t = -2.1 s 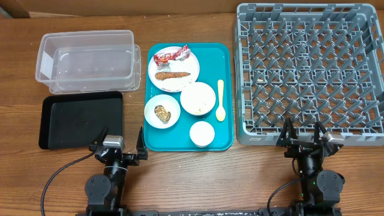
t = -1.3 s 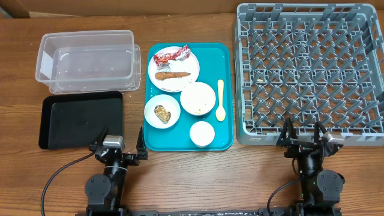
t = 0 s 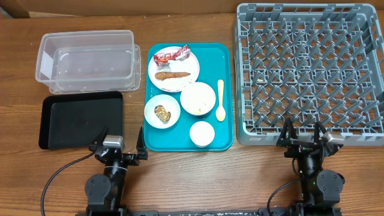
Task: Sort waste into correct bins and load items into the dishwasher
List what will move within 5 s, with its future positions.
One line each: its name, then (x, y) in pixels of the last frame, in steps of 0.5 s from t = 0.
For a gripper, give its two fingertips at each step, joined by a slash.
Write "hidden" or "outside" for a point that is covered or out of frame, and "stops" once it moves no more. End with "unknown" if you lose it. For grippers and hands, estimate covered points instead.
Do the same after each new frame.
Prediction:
red wrapper: (172, 56) (172, 56) (172, 56) (172, 56) (172, 56) (172, 56) (172, 56) (172, 56) (173, 57) (175, 54) (161, 34)
crumpled white napkin: (176, 74) (176, 74) (176, 74) (176, 74) (176, 74) (176, 74) (176, 74) (176, 74) (176, 74) (175, 72) (163, 61)
robot's left gripper: (109, 126)/(141, 128) (107, 127)/(139, 128) (114, 123)/(146, 128) (107, 101)/(143, 111) (115, 35)/(152, 47) (160, 30)/(190, 43) (164, 25)/(190, 36) (167, 53)/(189, 61) (176, 67)/(182, 69) (179, 65)/(179, 65) (176, 38)/(176, 38)
robot's right gripper: (287, 119)/(317, 122) (287, 119)/(317, 122) (291, 115)/(323, 116) (302, 113)/(341, 109) (303, 102)/(344, 99) (293, 97)/(330, 96) (292, 103)/(328, 102) (287, 103)/(321, 103) (282, 100)/(315, 102) (281, 100)/(314, 102) (280, 104)/(312, 106)

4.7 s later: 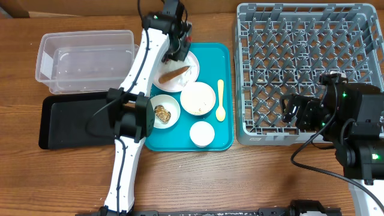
red wrapper: (175, 47) (152, 24) (92, 26) (64, 62) (64, 62) (64, 62) (64, 62) (64, 62) (64, 62) (64, 62) hidden
crumpled white napkin: (175, 69) (155, 56) (105, 50) (112, 69) stops
orange carrot: (174, 74) (179, 78) (181, 79) (181, 79) (181, 79) (181, 79) (181, 79) (181, 79) (178, 79) (170, 54) (106, 78)
robot's left gripper: (179, 54)/(179, 54) (164, 37)/(164, 37) (98, 38)/(102, 37) (98, 41)/(126, 35) (161, 45)/(186, 54) (174, 70)/(189, 75) (174, 76)/(185, 80) (176, 77)/(184, 80) (178, 79)/(179, 80) (173, 51)/(176, 52) (102, 57)/(105, 57)

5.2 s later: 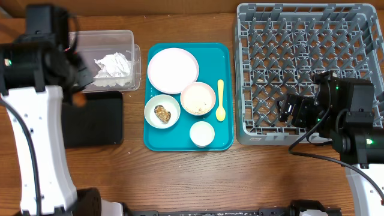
orange carrot: (76, 93) (77, 123) (88, 130) (88, 130) (88, 130) (88, 130) (88, 130) (88, 130) (88, 130) (88, 130) hidden
pale pink bowl: (198, 98) (198, 98) (198, 98) (198, 98) (198, 98) (198, 98) (198, 98) hidden (196, 88) (182, 77) (156, 78)
white rice: (197, 100) (197, 100) (197, 100) (197, 100) (197, 100) (197, 100) (197, 100) hidden hidden (178, 76) (154, 80)
robot's left gripper: (68, 91)/(71, 90) (80, 125)/(82, 123) (81, 132)/(92, 119) (86, 93)/(107, 84) (178, 75)/(198, 86) (210, 94)/(223, 107) (211, 101)/(216, 105) (210, 100)/(211, 101) (210, 97)/(210, 97) (201, 76)/(201, 76) (172, 76)/(172, 76)

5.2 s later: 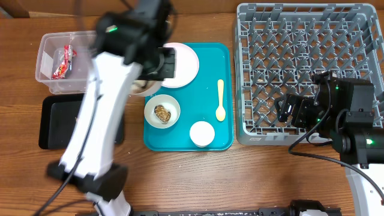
pale pink bowl: (145, 79) (92, 108) (92, 111) (99, 111) (98, 107) (112, 99) (135, 83) (159, 66) (173, 56) hidden (178, 62)
white rice: (142, 82) (88, 110) (88, 114) (96, 119) hidden (101, 126) stops
robot's left gripper: (157, 74)/(158, 74) (108, 97)/(108, 97) (102, 101)/(102, 101) (98, 103)/(98, 103) (93, 102)/(93, 102) (92, 99)/(92, 99) (92, 99)/(92, 99) (117, 62)/(117, 63) (210, 82)/(210, 82) (207, 93)/(208, 93) (183, 59)/(183, 59)

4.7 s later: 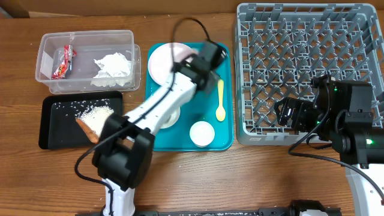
white bowl: (162, 111) (162, 111) (162, 111) (162, 111) (163, 106) (163, 101) (129, 90) (112, 99) (96, 105) (90, 109) (94, 107)
brown food scrap: hidden (163, 113) (163, 113) (163, 113) (162, 109) (160, 104) (121, 95) (107, 102) hidden hidden (97, 125)
robot's left gripper: (202, 73)/(202, 74) (187, 68)/(187, 68) (169, 67)/(194, 76) (168, 99)/(185, 100) (178, 110)/(185, 110) (179, 109)/(179, 109) (150, 87)/(150, 87) (121, 93)/(122, 93) (104, 102)/(104, 102) (90, 104)/(90, 103) (87, 98)/(87, 98)

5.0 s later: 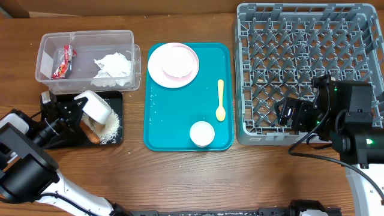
white bowl: (94, 107) (99, 85) (160, 75) hidden (171, 107) stops
white cup: (202, 134) (202, 134) (202, 134) (202, 134) (202, 134) (202, 134) (202, 134) (202, 134) (214, 113) (213, 74) (212, 73)
robot's left gripper: (87, 98)/(87, 98) (89, 81)/(89, 81) (174, 74)/(174, 74) (194, 96)/(194, 96) (180, 109)/(188, 112) (182, 98)/(196, 102) (187, 125)/(198, 130) (190, 128)/(196, 131) (210, 105)/(210, 105) (206, 76)/(207, 76) (207, 76)/(207, 76)
robot's right gripper: (276, 108)/(306, 111) (276, 108)/(306, 111) (276, 108)/(307, 111) (276, 108)/(307, 111) (276, 108)/(307, 110) (276, 108)/(307, 110) (275, 107)/(306, 110) (272, 105)/(302, 109) (259, 93)/(284, 92) (240, 81)/(254, 68) (212, 88)/(219, 74)

